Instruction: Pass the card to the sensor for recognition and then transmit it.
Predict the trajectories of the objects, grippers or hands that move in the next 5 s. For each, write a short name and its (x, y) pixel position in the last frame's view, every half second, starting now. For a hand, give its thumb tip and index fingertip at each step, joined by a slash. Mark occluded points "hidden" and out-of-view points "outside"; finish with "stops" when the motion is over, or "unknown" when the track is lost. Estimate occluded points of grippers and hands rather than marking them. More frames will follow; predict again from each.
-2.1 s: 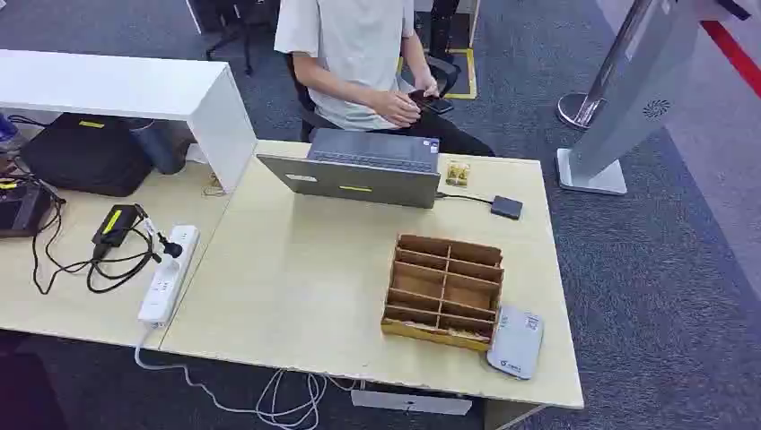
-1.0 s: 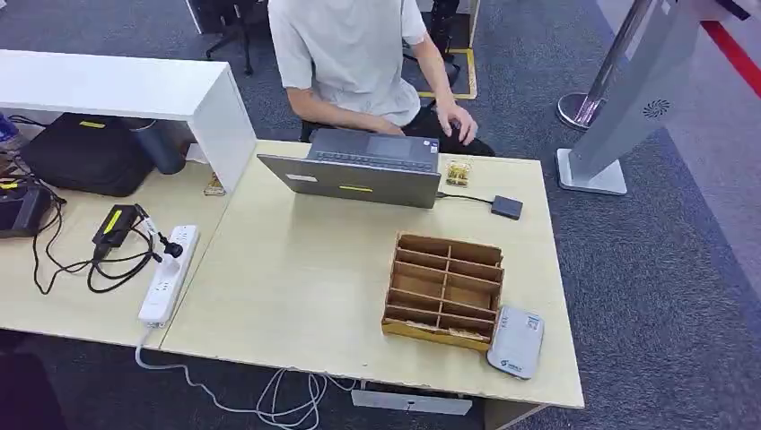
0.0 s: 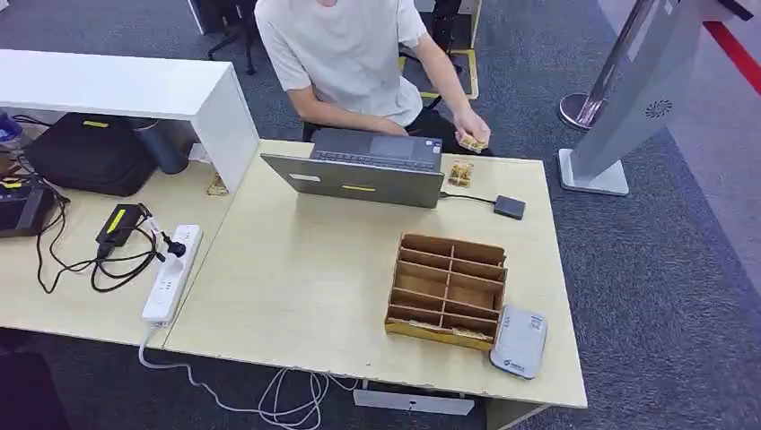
yellow patterned card: (472, 143) (520, 139) (559, 138) (530, 177) (536, 176) (540, 178) (553, 223) (576, 326) (556, 343) (552, 308) (575, 233)
human hand on the right: (460, 139)/(474, 147) (516, 134)/(521, 142) (554, 132)/(547, 142) (522, 169)/(515, 179) (526, 175)/(522, 192) (508, 153)/(508, 174) (463, 116)/(459, 127) (422, 124)/(426, 133) (414, 126)/(420, 134) (419, 127)/(425, 134) (455, 108)/(465, 118)
five-fingered robot hand: outside outside (619, 165)/(672, 77) (538, 188)/(557, 134) (540, 182)/(538, 162) (546, 184)/(548, 163) (558, 227)/(561, 208) (578, 330)/(580, 316) (556, 349)/(557, 334) (553, 314)/(557, 299) (578, 235)/(587, 220)

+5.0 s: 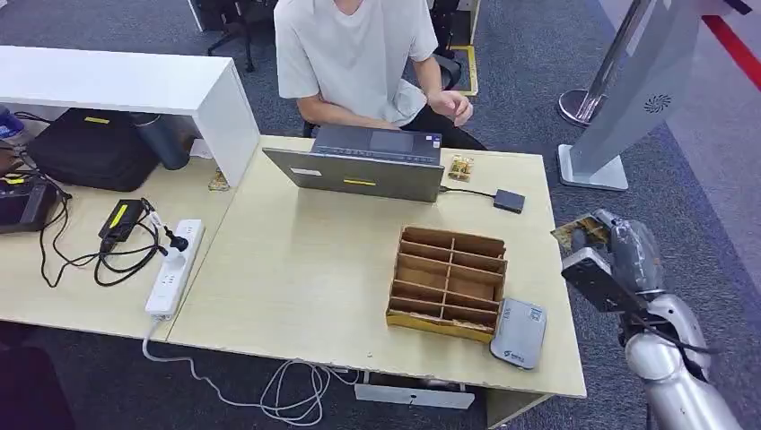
yellow patterned card: (575, 233) (496, 163) (472, 159) (472, 156) (469, 159) (464, 166) stops
human hand on the right: (455, 108)/(465, 118) (487, 158)/(499, 159) (471, 153)/(471, 170) (469, 155)/(477, 163) (463, 159)/(475, 166) (453, 165)/(467, 175) (438, 144)/(452, 152) (416, 127)/(427, 134) (407, 126)/(416, 133) stops
five-fingered robot hand: (578, 235)/(587, 220) (498, 173)/(501, 154) (474, 177)/(478, 150) (477, 239)/(495, 173) (475, 304)/(495, 227) (469, 370)/(484, 302) (463, 397)/(473, 331) (454, 386)/(462, 320) (454, 371)/(462, 304) (460, 357)/(472, 291) (467, 343)/(482, 277)

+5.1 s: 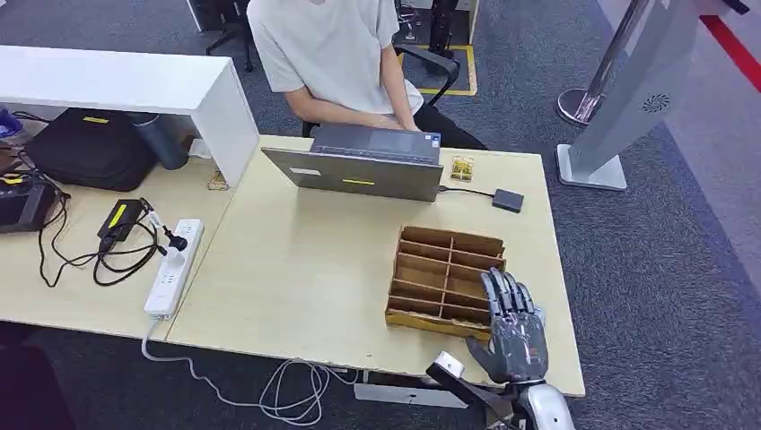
yellow patterned card: (472, 327) (472, 327) (472, 327) (472, 327) (472, 327) (472, 327) (472, 328) (475, 329) (483, 318) (489, 267) (490, 194)
wooden compartment organizer: (447, 284) (447, 284) (447, 284) (447, 284) (447, 284) (447, 284) (449, 295) stops
human hand on the right: (407, 126)/(416, 133) (407, 126)/(416, 133) (407, 126)/(416, 133) (407, 126)/(416, 133) (407, 126)/(416, 133) (407, 126)/(416, 133) (407, 126)/(416, 133) (407, 126)/(416, 133) (435, 122)/(440, 132) (473, 141)/(475, 158) (504, 176)/(507, 203)
five-fingered robot hand: (468, 340)/(484, 274) (468, 342)/(485, 277) (468, 345)/(486, 280) (461, 341)/(479, 277) (456, 343)/(471, 278) (458, 336)/(468, 294) (465, 335)/(467, 310) (472, 334)/(471, 315) (484, 322)/(485, 300) (491, 273)/(492, 248) (492, 203)/(490, 178)

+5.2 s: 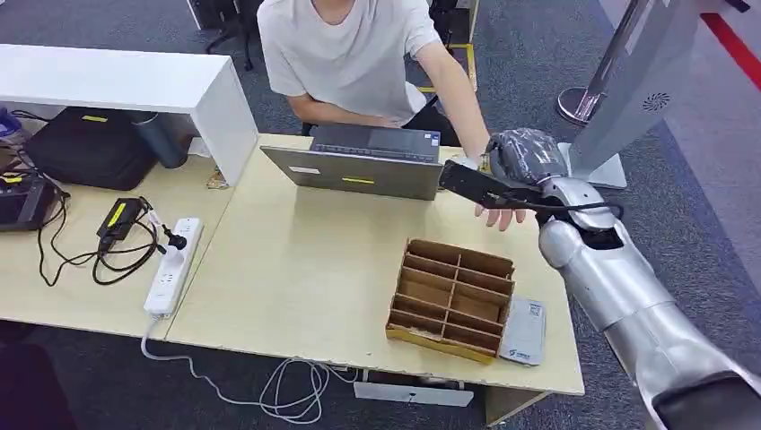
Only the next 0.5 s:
human hand on the right: (516, 190)/(520, 221) (507, 169)/(503, 193)

